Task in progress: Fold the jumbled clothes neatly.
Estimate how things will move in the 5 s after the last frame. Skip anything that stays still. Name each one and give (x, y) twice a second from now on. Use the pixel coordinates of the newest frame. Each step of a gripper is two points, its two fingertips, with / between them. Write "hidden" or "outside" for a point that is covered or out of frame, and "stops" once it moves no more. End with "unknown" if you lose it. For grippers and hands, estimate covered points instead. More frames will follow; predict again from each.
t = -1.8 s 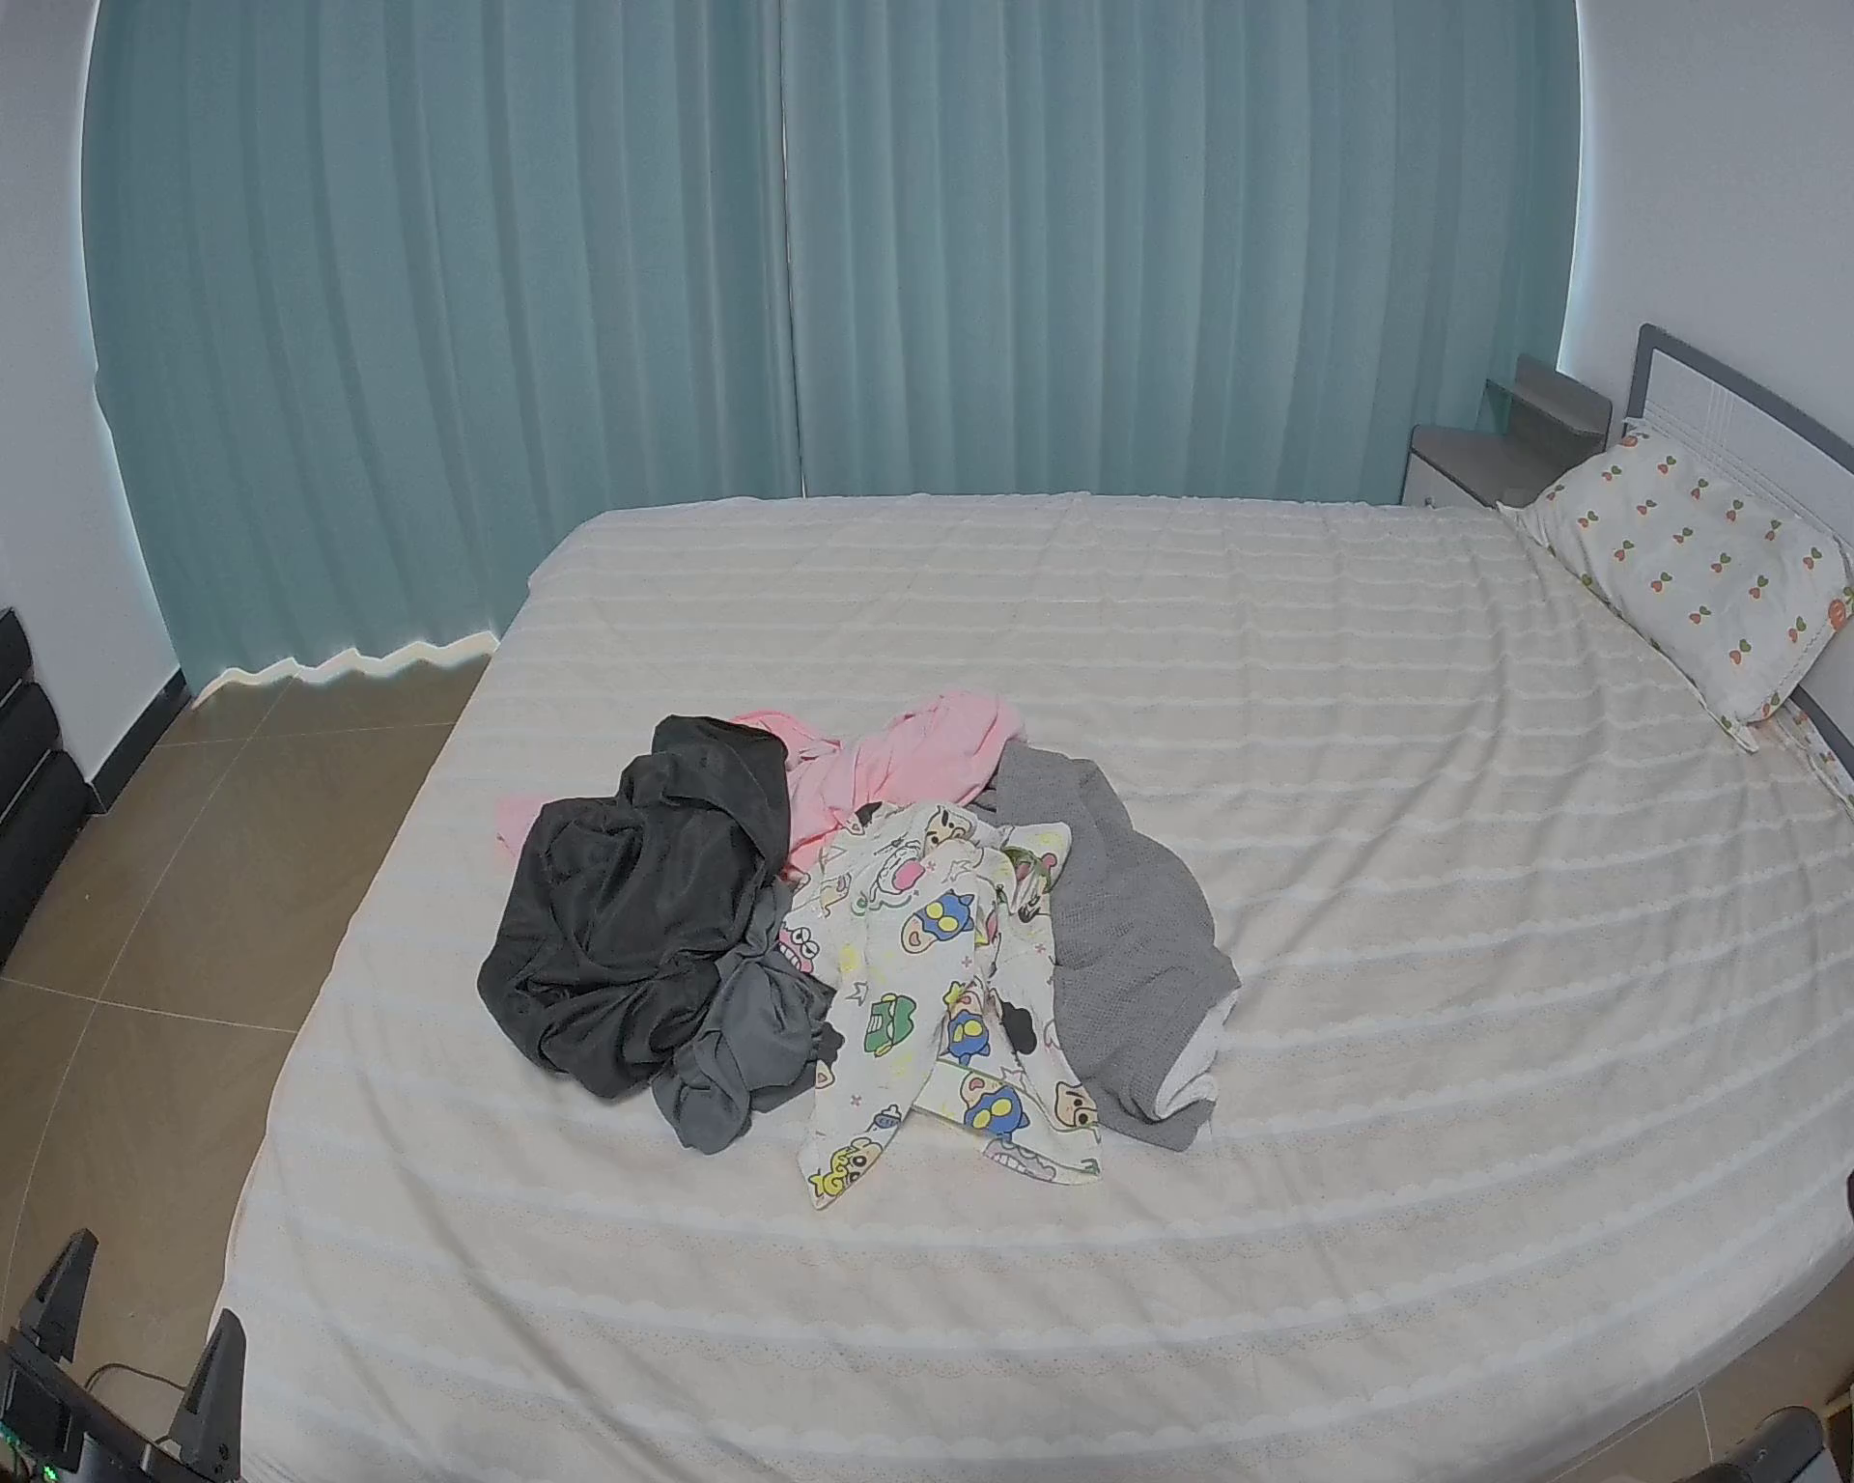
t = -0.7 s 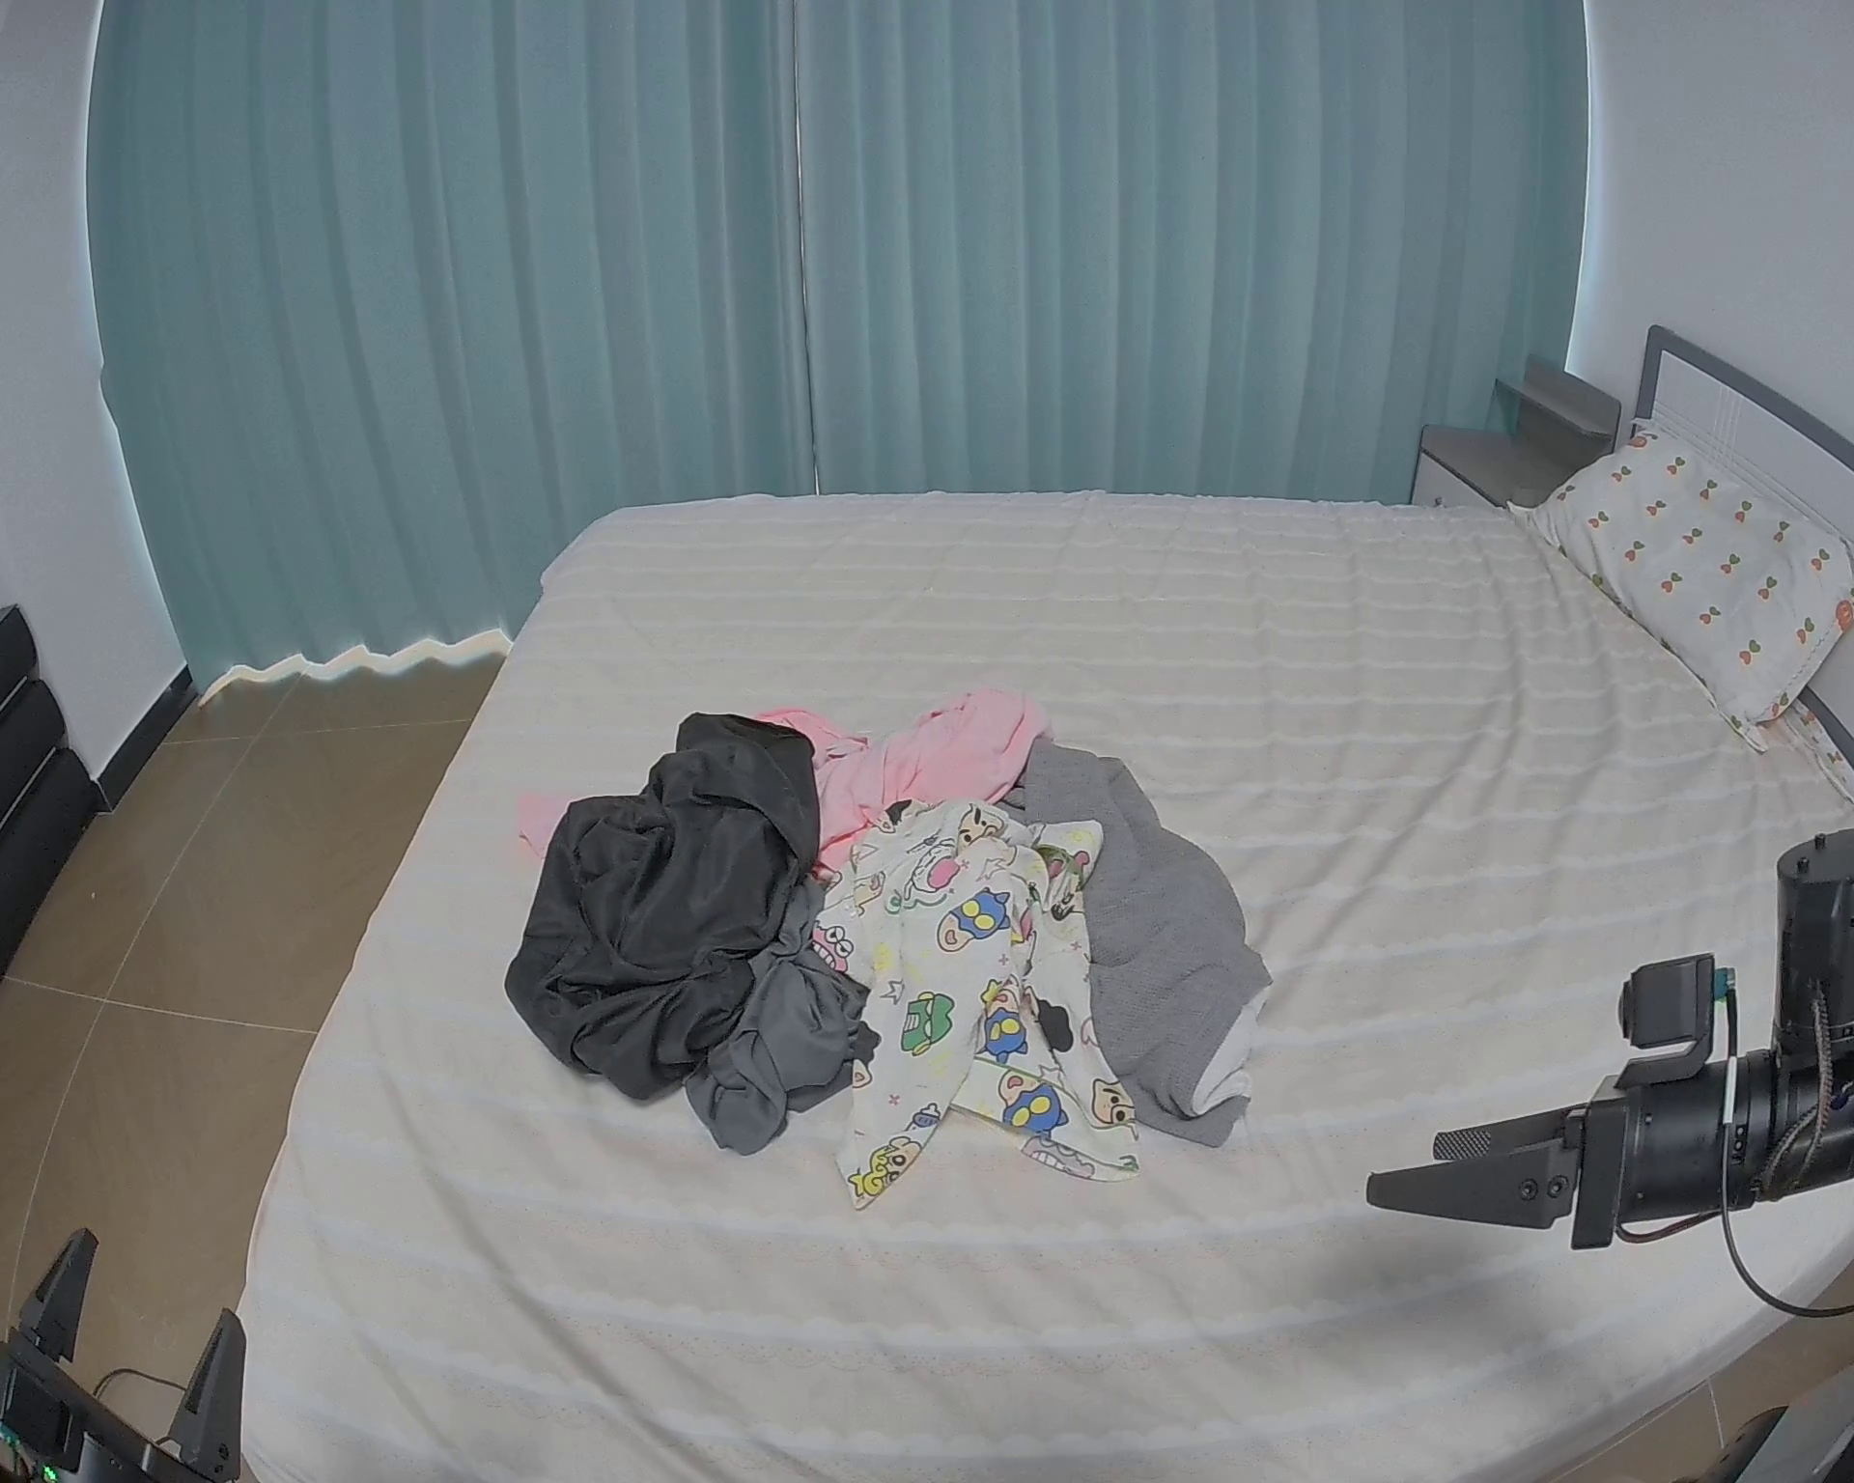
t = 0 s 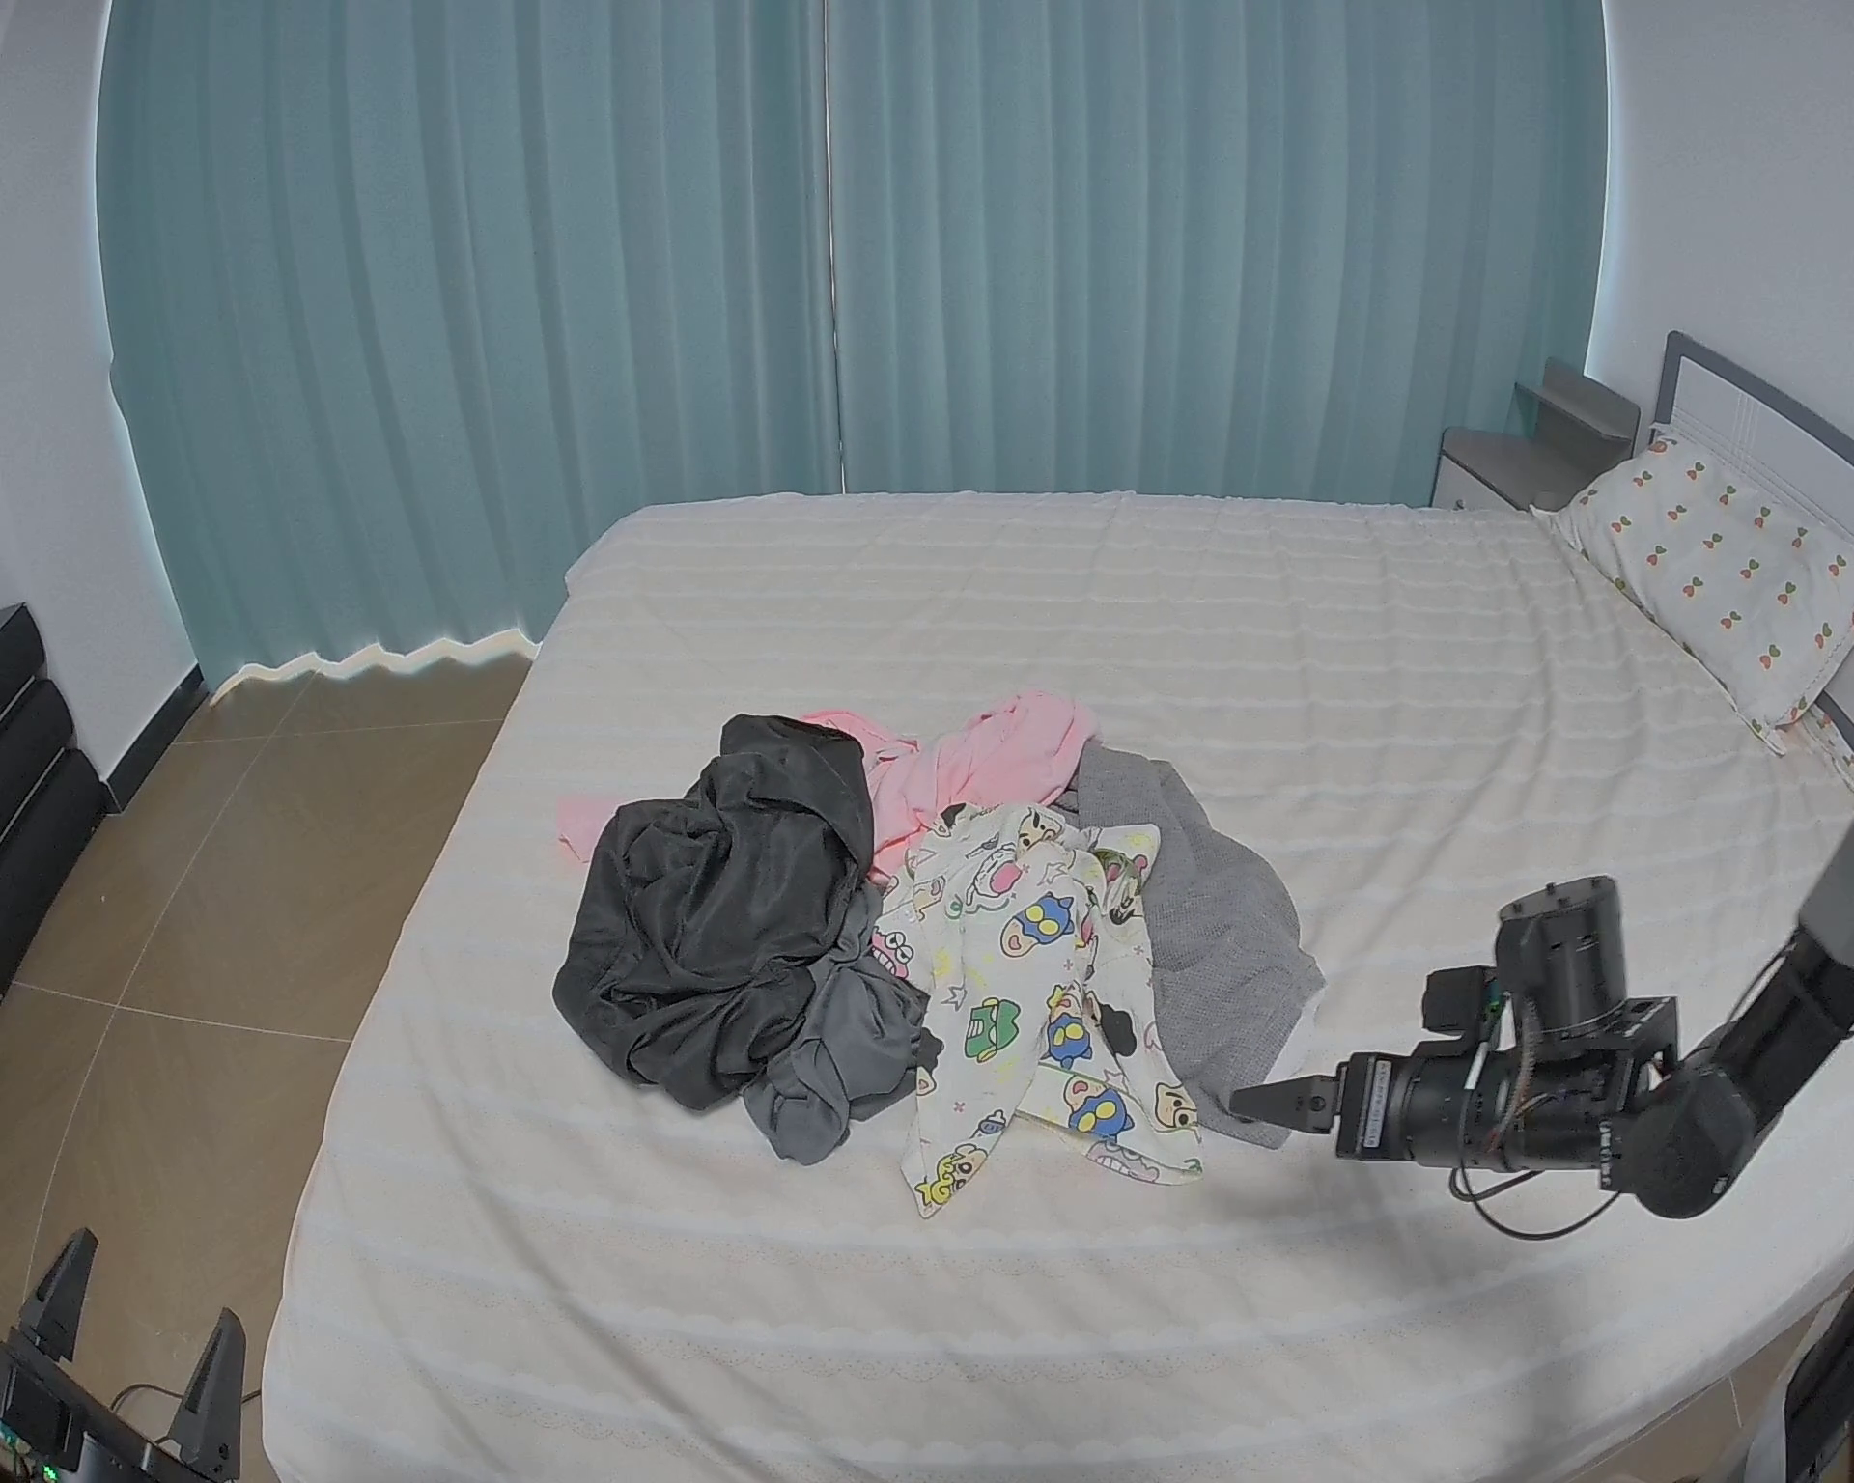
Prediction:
white cartoon-print shirt: (1034, 996) (1034, 996) (1034, 996) (1034, 995) (1034, 992) (1034, 989) (1060, 1020) (1124, 1101) (1083, 1069) (1043, 1037) (1002, 1005)
robot's left gripper: (95, 1236)/(229, 1313) (95, 1237)/(229, 1313) (95, 1237)/(229, 1314) (95, 1237)/(229, 1314) (95, 1237)/(229, 1313) (95, 1237)/(229, 1314) (94, 1236)/(229, 1313) outside/(77, 1240) (366, 1118)/(466, 1285) (696, 1189)/(824, 1308) (770, 1234)/(918, 1314)
robot's right gripper: (1225, 1098)/(1334, 1110) (1126, 1122)/(1241, 1135) (1079, 1110)/(1198, 1120) (1044, 1122)/(1153, 1128) (1107, 1127)/(1114, 1128) (1159, 1143)/(1166, 1143) (1247, 1044)/(1254, 1044) (1329, 852)/(1335, 854) (1247, 617)/(1253, 621) (1047, 598)/(1055, 602) (997, 672)/(1005, 676)

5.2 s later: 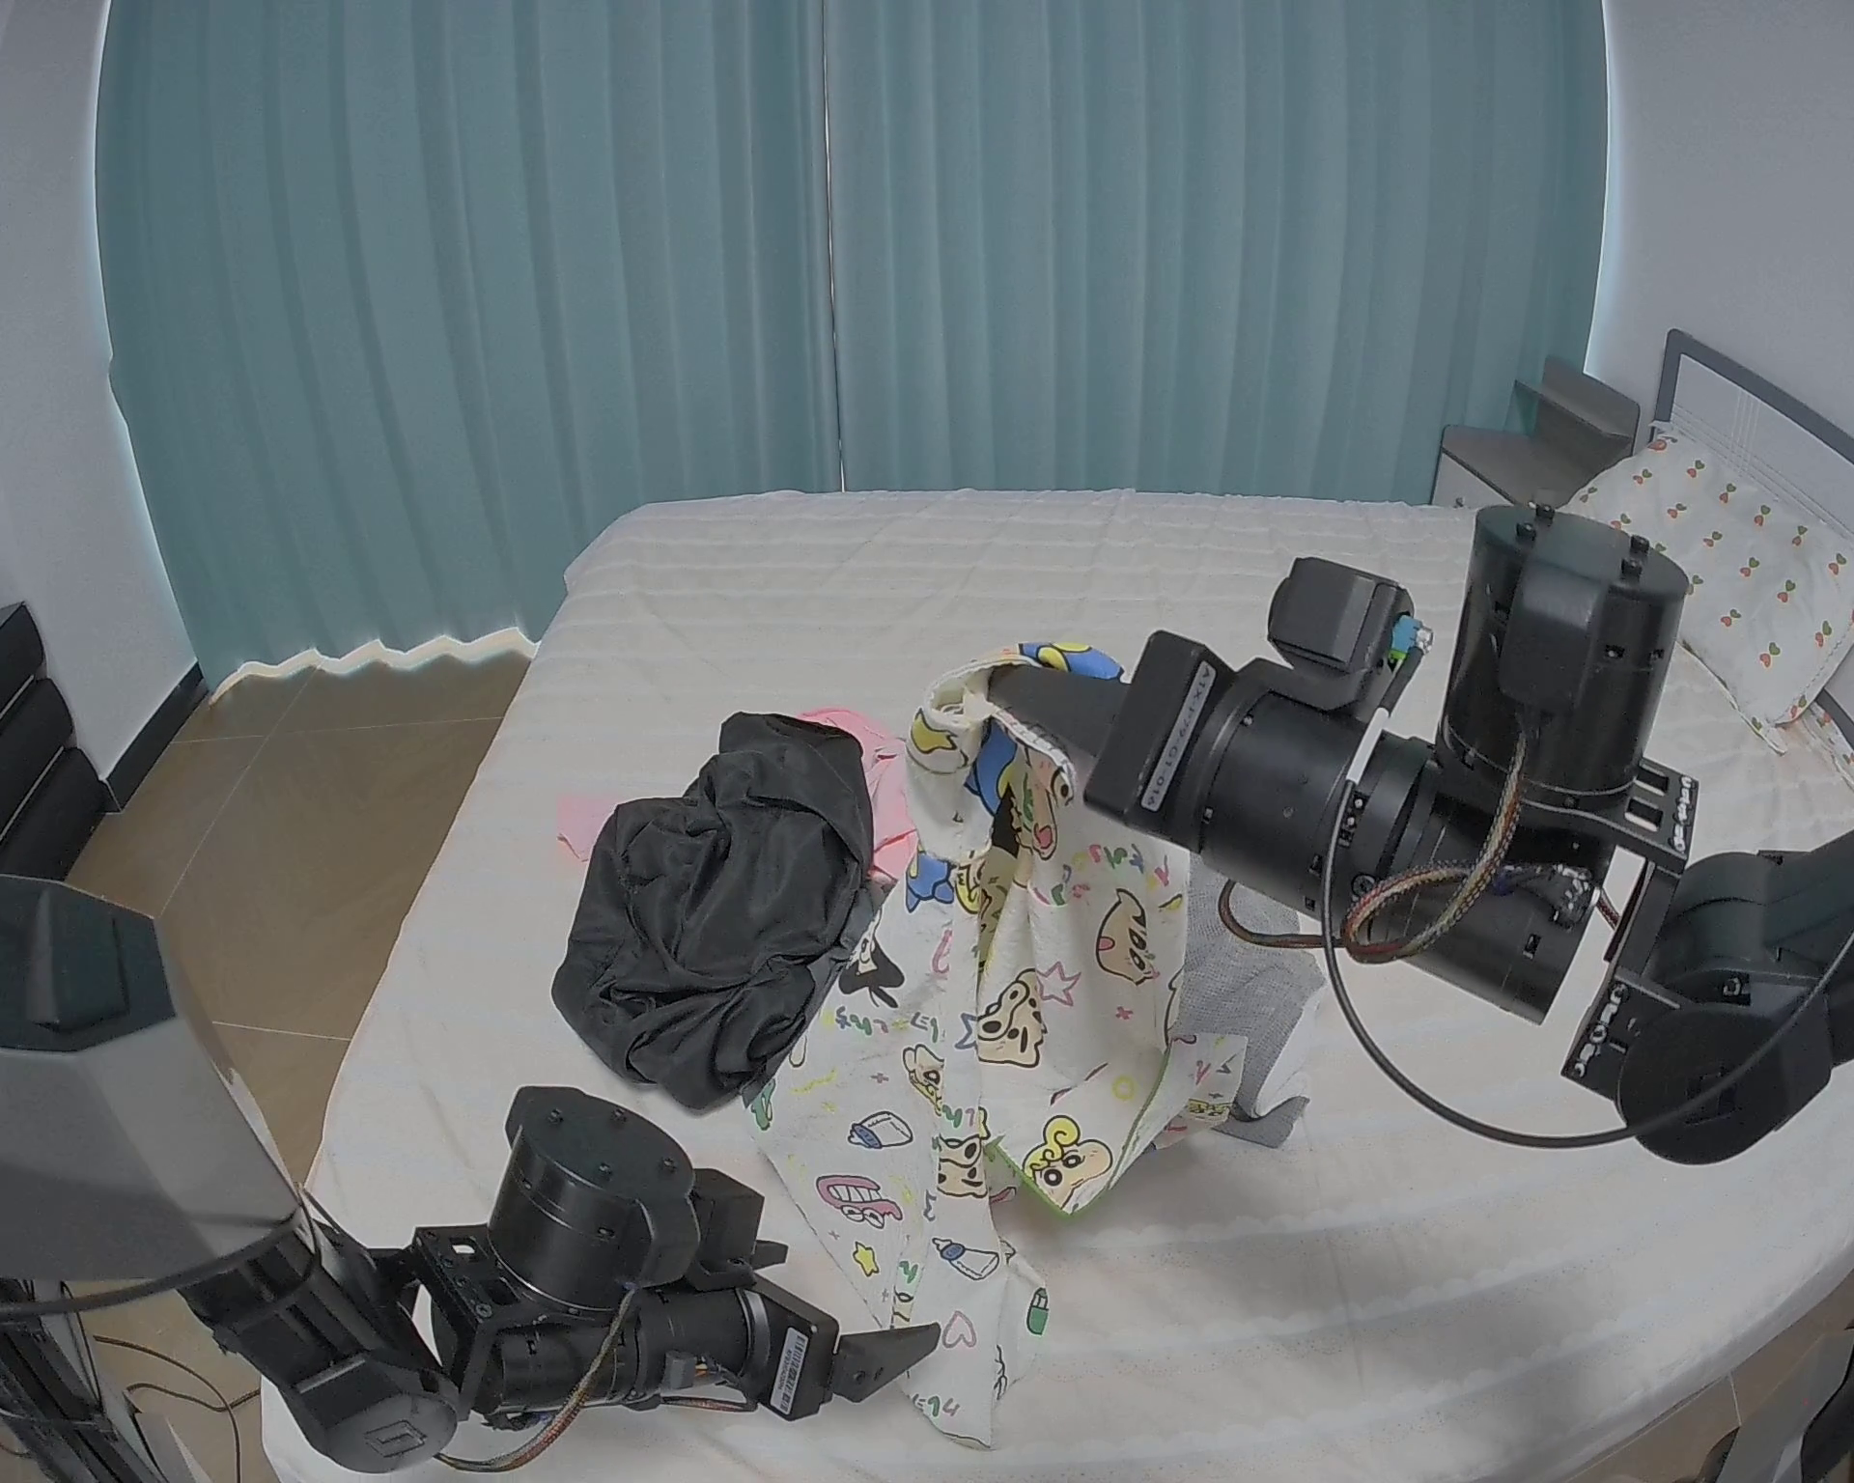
white cartoon-print shirt: (1002, 1017) (1002, 1014) (973, 991) (969, 995) (1012, 1031) (1020, 1042) (1010, 973) (1014, 926) (992, 979) (967, 956) (956, 994)
robot's left gripper: (786, 1263)/(932, 1335) (870, 1233)/(1015, 1295) (869, 1244)/(1008, 1296) (873, 1217)/(1005, 1248) (843, 1220)/(849, 1221) (736, 1050)/(743, 1050) (650, 841)/(657, 841) (614, 784)/(622, 784) (601, 795)/(608, 794) (598, 717)/(606, 715) (577, 741)/(583, 737)
robot's right gripper: (1005, 677)/(1013, 682) (992, 671)/(1000, 676) (928, 652)/(937, 657) (916, 655)/(925, 660) (1046, 675)/(1054, 679) (1201, 794)/(1208, 797) (1298, 733)/(1304, 737) (1328, 685)/(1333, 690) (1251, 783)/(1256, 787) (1224, 731)/(1229, 735) (1265, 735)/(1269, 739)

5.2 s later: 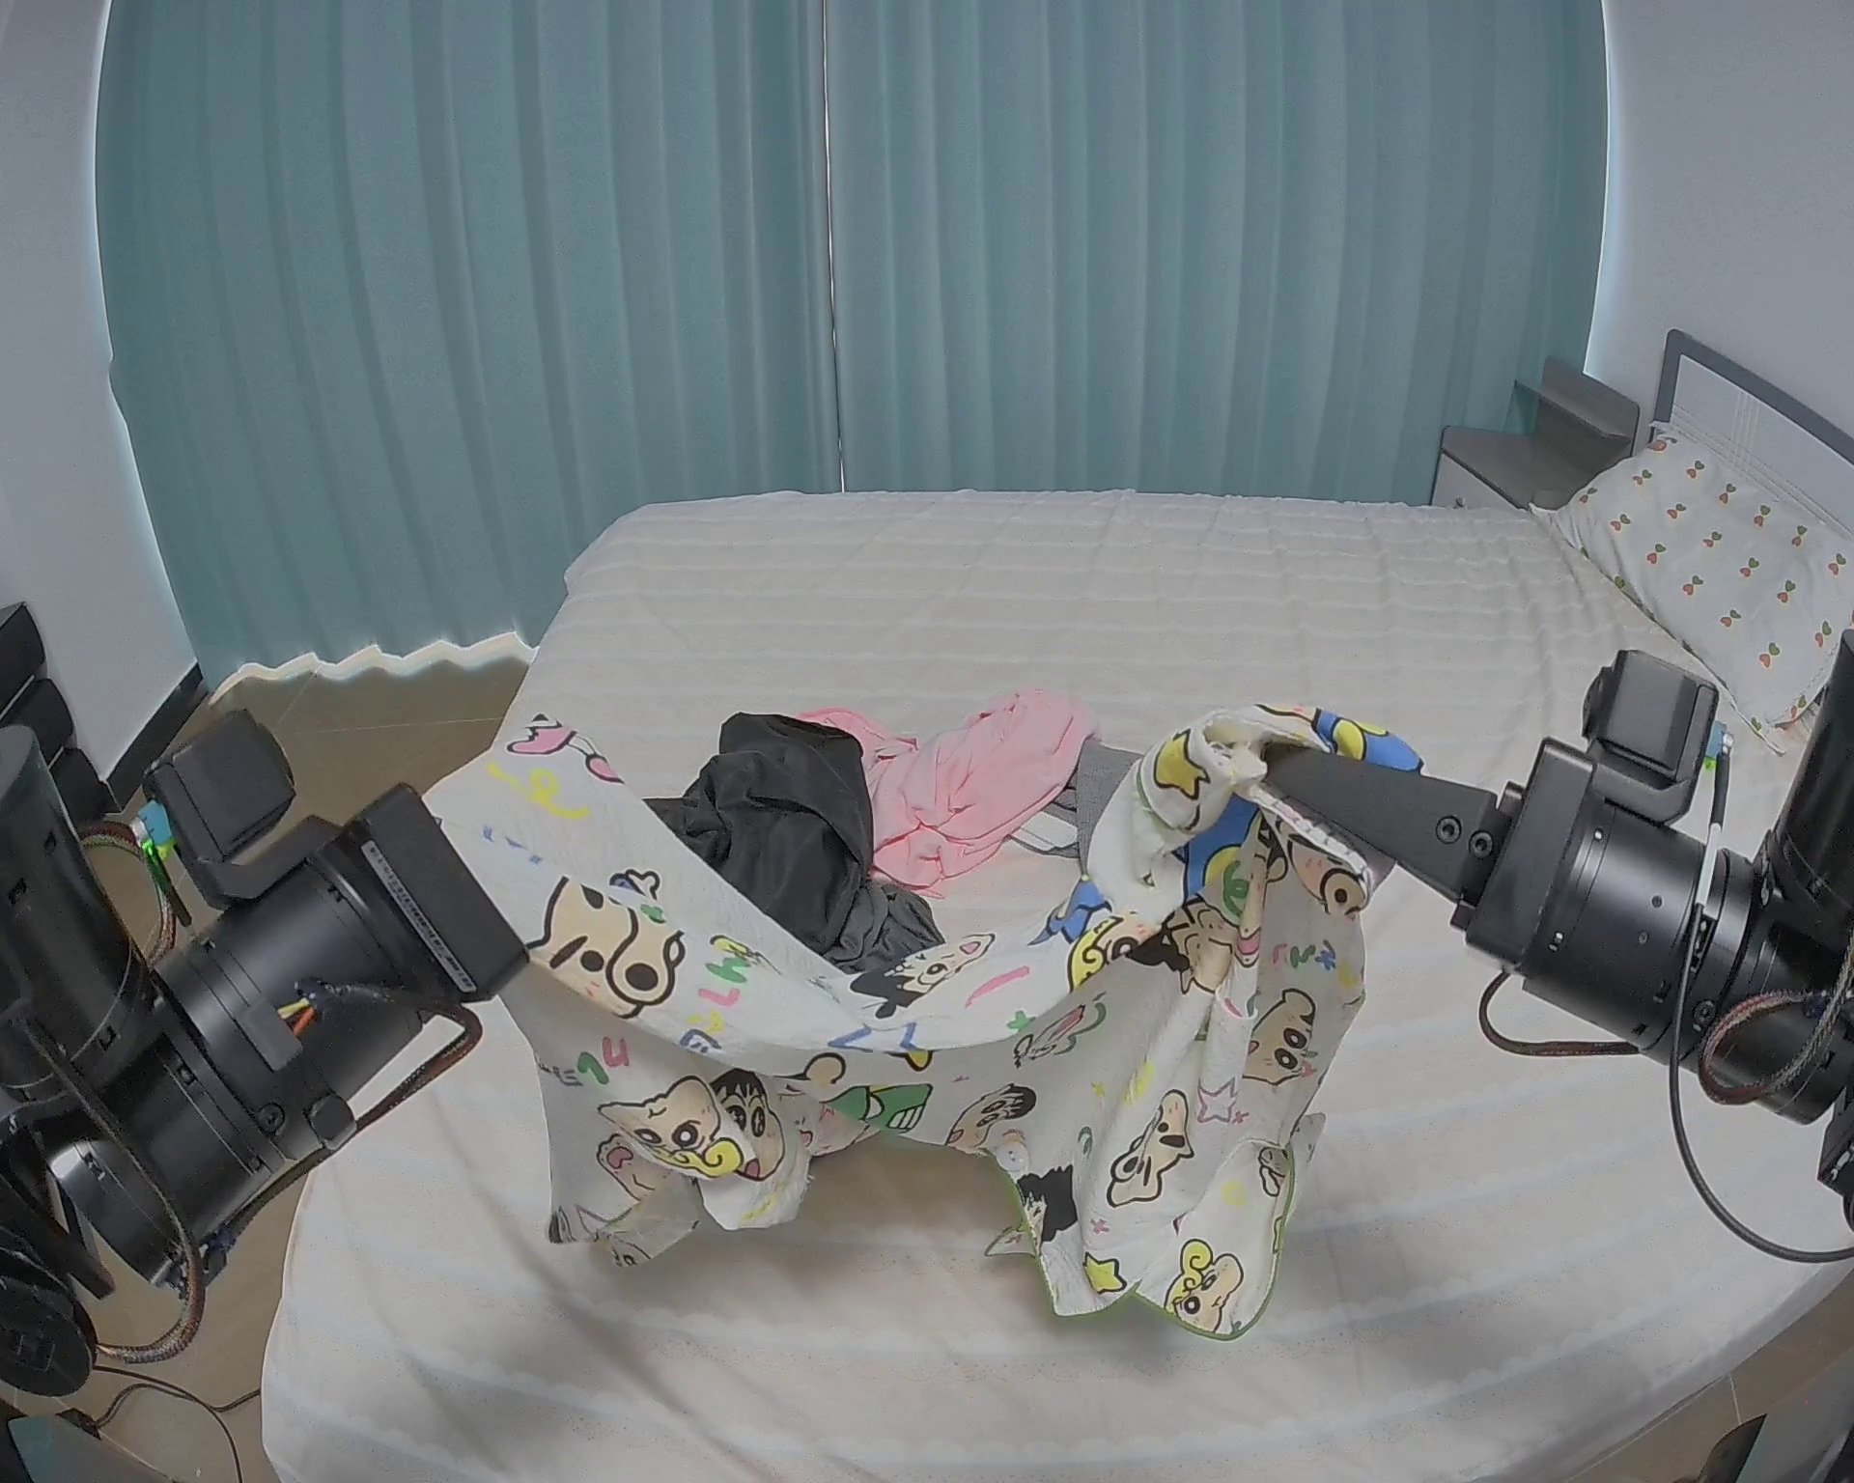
white cartoon-print shirt: (956, 1025) (961, 1014) (965, 1053) (982, 1064) (1023, 1070) (1075, 1081) (1117, 1092) (1130, 1096) stops
robot's left gripper: (582, 770)/(588, 766) (580, 810)/(586, 807) (584, 819)/(590, 816) (632, 844)/(639, 842) (701, 845)/(708, 843) (767, 840)/(775, 837) (814, 840)/(822, 837) (820, 826)/(828, 824) (812, 824)/(820, 821) (789, 857)/(797, 855) (742, 864)/(750, 862)
robot's right gripper: (1270, 764)/(1273, 768) (1285, 763)/(1288, 767) (1292, 765)/(1295, 770) (1305, 791)/(1308, 794) (1378, 758)/(1380, 763) (1447, 730)/(1447, 734) (1483, 715)/(1483, 721) (1486, 687)/(1486, 693) (1484, 693)/(1484, 699) (1501, 703)/(1500, 709) (1586, 723)/(1582, 727)

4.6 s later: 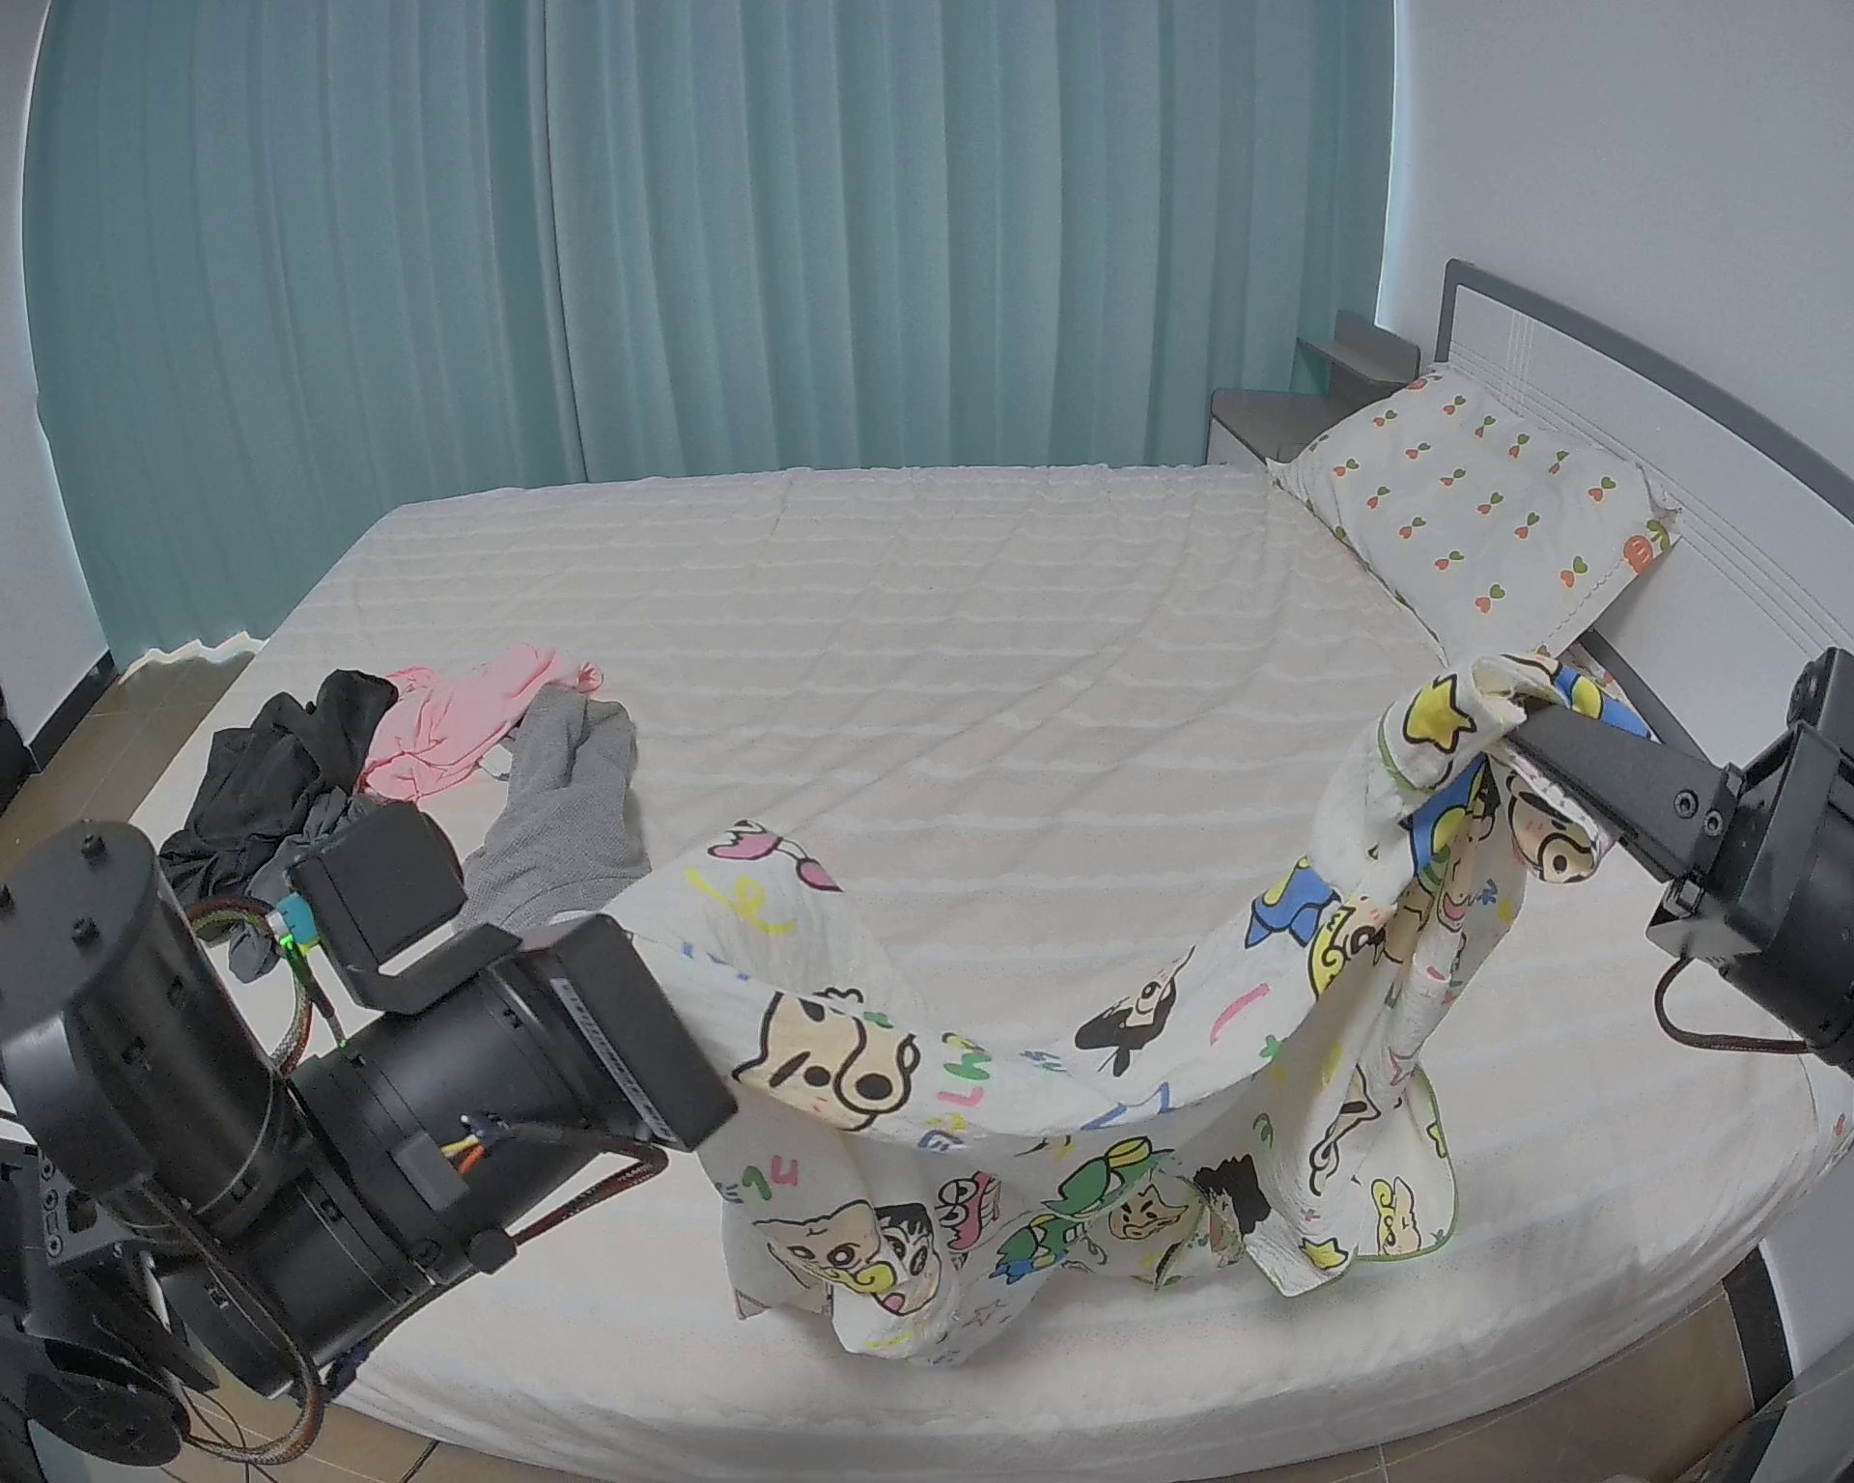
white cartoon-print shirt: (1136, 1098) (1130, 1101) (1118, 1057) (1115, 1193) (1136, 1274) (1145, 1154) (1143, 1090) (1137, 1120) (1119, 1141) (1106, 1160) (1090, 1167)
robot's left gripper: (781, 867)/(789, 865) (721, 859)/(729, 856) (600, 898)/(608, 898) (591, 962)/(597, 962) (631, 1053)/(637, 1055) (720, 1011)/(727, 1010) (770, 923)/(778, 921) (838, 894)/(844, 891) (877, 904)/(884, 902) (874, 944)/(881, 942) (870, 931)/(876, 929)
robot's right gripper: (1513, 709)/(1512, 714) (1612, 713)/(1608, 717) (1694, 678)/(1687, 682) (1807, 923)/(1795, 922) (1771, 907)/(1761, 906) (1569, 786)/(1567, 789) (1451, 697)/(1453, 700) (1369, 684)/(1373, 688) (1301, 700)/(1305, 703) (1281, 754)/(1286, 757) (1255, 777)/(1260, 780)

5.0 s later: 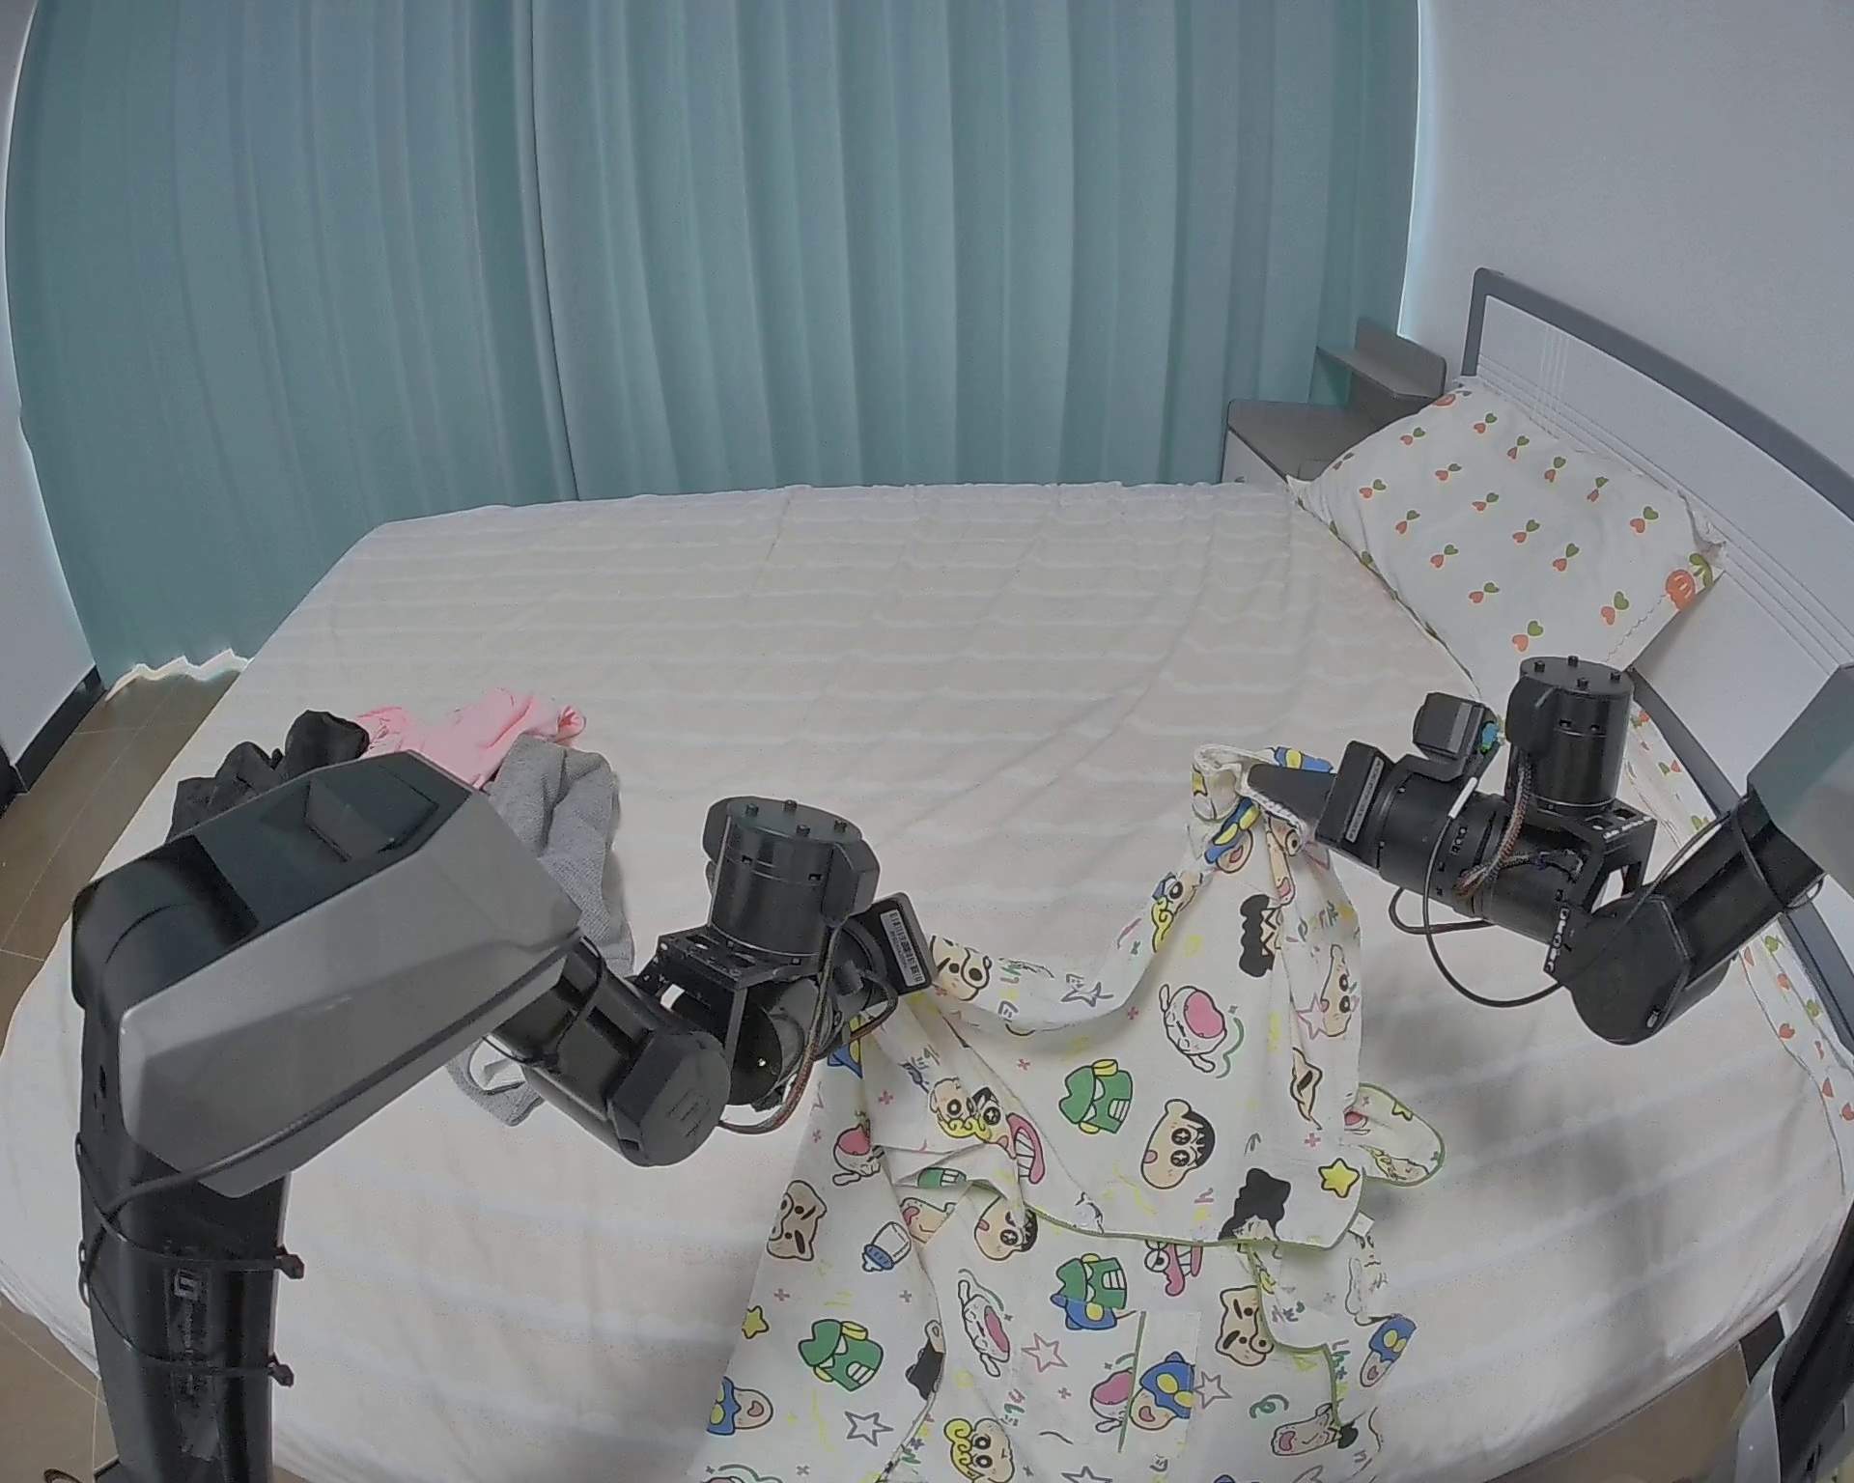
white cartoon-print shirt: (1089, 1167) (1069, 1169) (1057, 1175) (1047, 1179) stops
robot's left gripper: (870, 931)/(876, 929) (842, 913)/(847, 911) (734, 920)/(843, 876) (660, 914)/(766, 868) (620, 911)/(726, 862) (675, 1016)/(787, 954) (782, 1198)/(935, 1185) (772, 1247)/(925, 1264) (750, 1252)/(900, 1273) (792, 1244)/(799, 1245) (693, 1217)/(701, 1218)
robot's right gripper: (1253, 780)/(1258, 782) (1218, 803)/(1223, 806) (1187, 778)/(1264, 825) (1263, 827)/(1332, 883) (1342, 940)/(1408, 980) (1331, 1067)/(1394, 1087) (1225, 1186)/(1291, 1189) (1228, 1208)/(1295, 1208) (1229, 1210)/(1296, 1211) stops

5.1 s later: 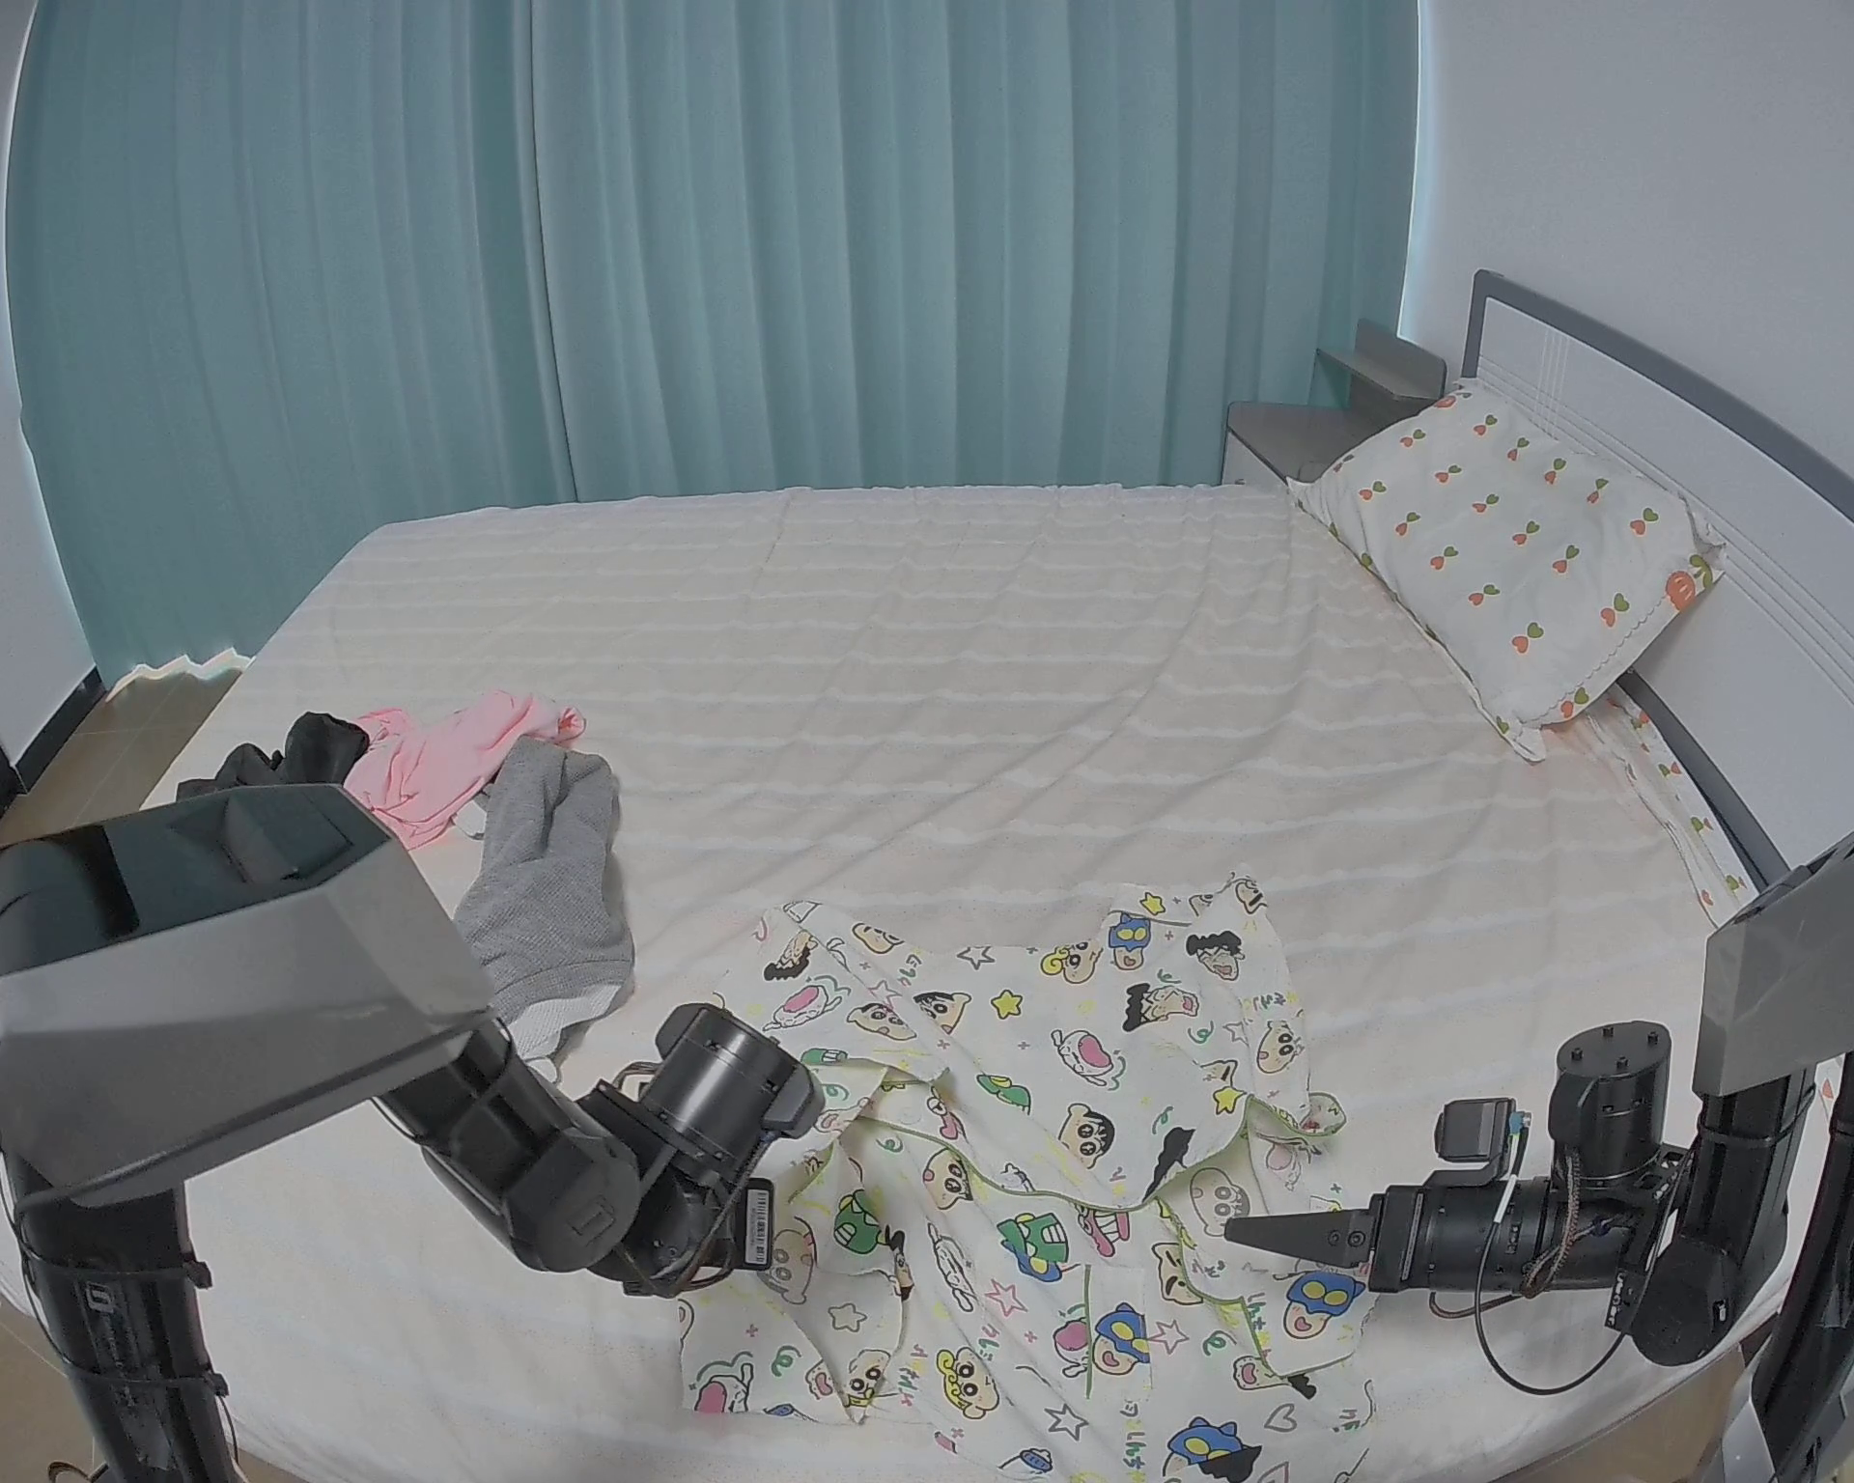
white cartoon-print shirt: (1037, 1185) (1020, 1182) (1008, 1182) (1005, 1182) (1005, 1182) (1005, 1182) (1005, 1182) (1004, 1182) (1003, 1182) (993, 1181) (979, 1179)
robot's left gripper: (678, 1217)/(686, 1217) (597, 1197)/(604, 1196) (545, 1213)/(551, 1212) (451, 1244)/(558, 1210) (567, 1207)/(694, 1167) (720, 1210)/(860, 1181) (747, 1214)/(879, 1188) (759, 1204)/(767, 1202) (646, 1134)/(653, 1131) (576, 1090)/(583, 1087) (552, 1053)/(592, 1035)

